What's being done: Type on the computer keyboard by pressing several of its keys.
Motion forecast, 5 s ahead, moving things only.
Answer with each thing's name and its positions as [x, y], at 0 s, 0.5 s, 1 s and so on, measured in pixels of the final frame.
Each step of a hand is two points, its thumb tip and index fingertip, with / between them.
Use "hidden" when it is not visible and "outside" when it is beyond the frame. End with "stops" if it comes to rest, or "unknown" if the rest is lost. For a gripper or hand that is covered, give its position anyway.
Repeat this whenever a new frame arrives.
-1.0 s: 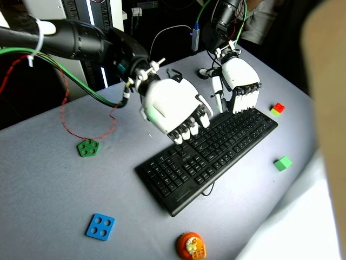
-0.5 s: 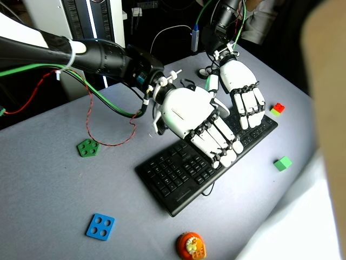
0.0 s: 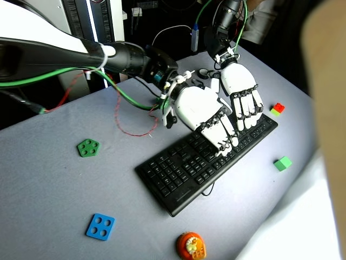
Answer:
left white robot hand: [230, 113]/[235, 145] [227, 119]/[231, 148] [231, 120]/[231, 145] [233, 122]/[230, 145] [231, 123]/[228, 146] [227, 127]/[224, 158] [225, 119]/[224, 154] [214, 112]/[212, 147] [210, 106]/[210, 140] [208, 101]/[208, 133] [206, 98]/[202, 122]
right white robot hand: [214, 105]/[241, 130] [215, 107]/[241, 131] [221, 107]/[242, 127] [225, 108]/[245, 126] [229, 109]/[255, 124] [232, 107]/[262, 119] [224, 112]/[253, 126] [220, 119]/[253, 128] [224, 118]/[262, 125] [235, 107]/[274, 118] [251, 97]/[281, 103]

